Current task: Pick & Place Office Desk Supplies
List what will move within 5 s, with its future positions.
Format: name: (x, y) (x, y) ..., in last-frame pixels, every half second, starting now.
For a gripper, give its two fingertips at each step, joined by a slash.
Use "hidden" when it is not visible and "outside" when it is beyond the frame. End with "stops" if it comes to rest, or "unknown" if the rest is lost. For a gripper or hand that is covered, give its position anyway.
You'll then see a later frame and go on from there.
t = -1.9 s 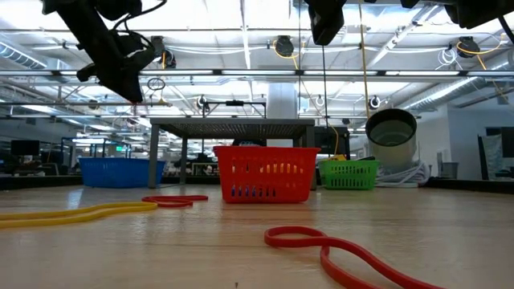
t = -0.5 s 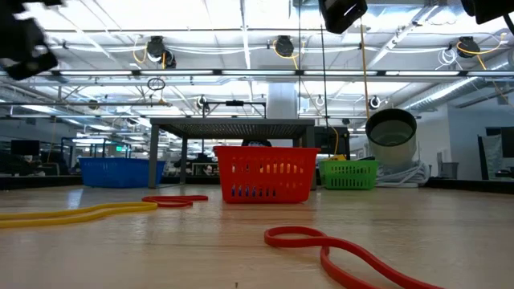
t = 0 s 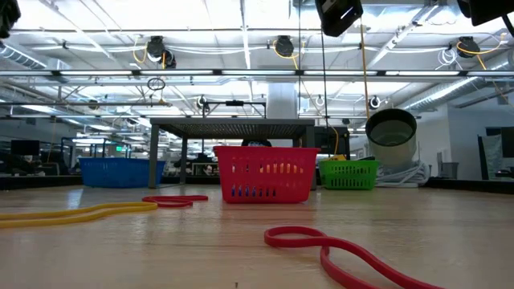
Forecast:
robot's left gripper: outside outside outside outside outside outside outside (6, 71)/(5, 70) (134, 22)/(134, 22) (118, 39)/(118, 39) (123, 47)/(123, 47)

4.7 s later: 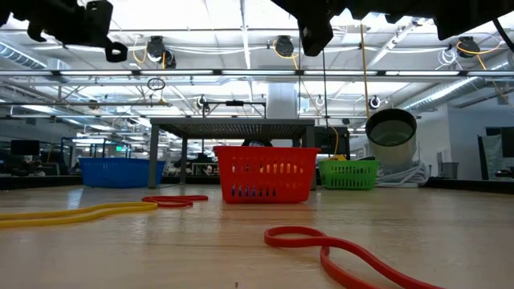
robot's left gripper: (114, 43)/(114, 43) (130, 62)/(130, 62) (130, 99)/(130, 99) (125, 104)/(129, 104) (129, 110)/(140, 105) (108, 89)/(103, 67) outside (54, 32)/outside (60, 51)/outside (85, 57)/(29, 11) (142, 77)/(116, 46)
robot's right gripper: outside outside outside/(255, 0) outside/(255, 3) outside/(256, 4) outside outside outside (462, 48)/(366, 101) (369, 148)/(327, 155) (343, 228)/(299, 223)

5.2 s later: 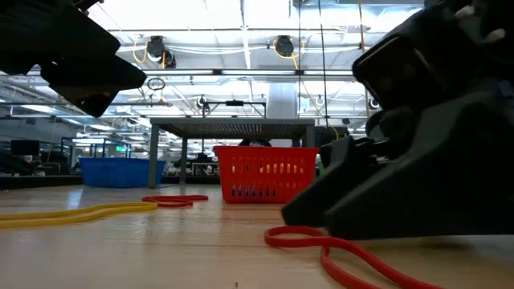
red rubber band: (347, 260) (347, 260) (344, 263) (314, 261) (335, 236) (330, 178) (315, 108) (288, 40) (260, 43) (260, 64) (251, 75)
robot's left gripper: (141, 77)/(115, 46) (137, 76)/(108, 43) (136, 76)/(108, 43) (132, 76)/(101, 40) (132, 77)/(102, 42) (132, 82)/(102, 49) (196, 79)/(192, 55) (236, 51)/(234, 24) (257, 21)/outside (257, 9)/(257, 7) (256, 16)/(256, 15)
robot's right gripper: (326, 252)/(290, 240) outside/(279, 274) outside outside (280, 202)/(280, 202) outside outside outside outside outside outside

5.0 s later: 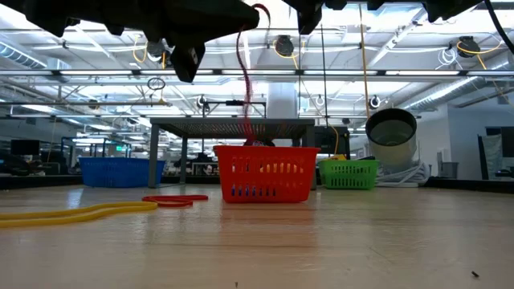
red rubber band: (251, 75) (263, 92) (197, 46) (133, 43) (132, 67) (121, 92) (133, 117) (138, 139) (135, 150) (134, 161) (135, 168)
robot's left gripper: (256, 16)/(256, 15) (250, 53)/(250, 52) (198, 18)/(198, 18) (140, 16)/(140, 16) (138, 41)/(138, 41) (132, 62)/(136, 62) (125, 80)/(138, 78) (137, 108)/(142, 105) (121, 127)/(122, 129) (119, 135)/(129, 135) (122, 155)/(134, 154)
robot's right gripper: outside outside outside outside outside outside outside outside outside/(251, 13) outside/(252, 17) outside/(252, 18)

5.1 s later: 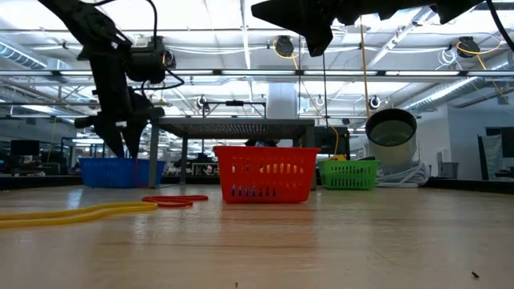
robot's left gripper: (124, 159)/(136, 158) (125, 161)/(137, 160) (127, 155)/(138, 153) (123, 151)/(136, 149) (120, 154)/(135, 150) (120, 155)/(135, 151) (122, 155)/(137, 150) (114, 157)/(128, 153) (120, 161)/(134, 157) (137, 164)/(148, 160) (135, 163)/(137, 162)
robot's right gripper: outside/(252, 18) outside/(252, 21) outside/(253, 22) (253, 0)/(252, 24) (253, 0)/(252, 26) outside/(252, 24) outside/(252, 17) outside/(255, 4) outside/(256, 3) outside/(259, 7) outside/(262, 18)

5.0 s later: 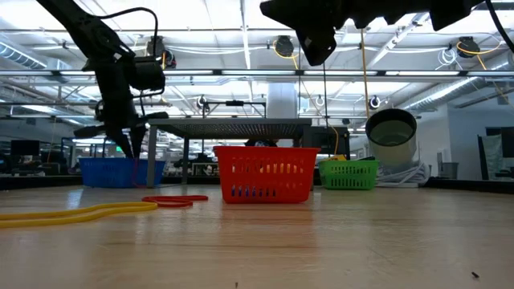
robot's left gripper: (135, 163)/(138, 162) (132, 162)/(133, 162) (146, 124)/(147, 124) (153, 96)/(153, 95) (117, 94)/(117, 93) (89, 88)/(89, 87) (99, 161)/(105, 146) (104, 158)/(114, 133) (112, 176)/(109, 159) (116, 216)/(114, 213) (112, 228)/(112, 227)
robot's right gripper: outside/(261, 16) outside/(264, 26) (272, 22)/(265, 49) (268, 56)/(266, 75) (263, 62)/(263, 75) (267, 48)/(264, 63) (269, 47)/(266, 64) (269, 47)/(267, 64) (269, 47)/(266, 64) (266, 37)/(264, 55) (266, 30)/(263, 50)

